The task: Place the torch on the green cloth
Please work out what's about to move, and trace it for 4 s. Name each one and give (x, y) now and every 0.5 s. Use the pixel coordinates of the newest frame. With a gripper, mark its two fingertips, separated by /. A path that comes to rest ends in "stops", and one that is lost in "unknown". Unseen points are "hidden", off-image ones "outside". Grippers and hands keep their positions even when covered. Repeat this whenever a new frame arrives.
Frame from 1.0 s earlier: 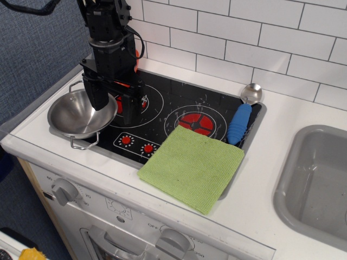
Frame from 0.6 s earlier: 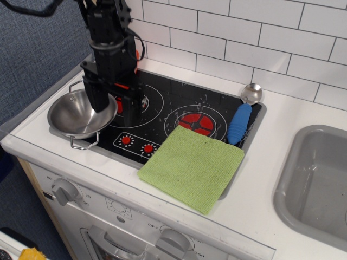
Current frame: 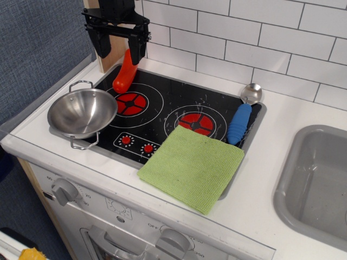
red sausage-shaped toy: (127, 71) (128, 71) (132, 72) (141, 78) (161, 120) (180, 147) (186, 148) stops
black robot gripper: (104, 57)/(136, 64) (112, 71)/(138, 77) (119, 80)/(143, 86) (126, 83)/(152, 89) (142, 129)/(168, 139) (159, 158)/(184, 169) (162, 150)/(190, 162) (153, 135)/(190, 150) (147, 126)/(189, 142)

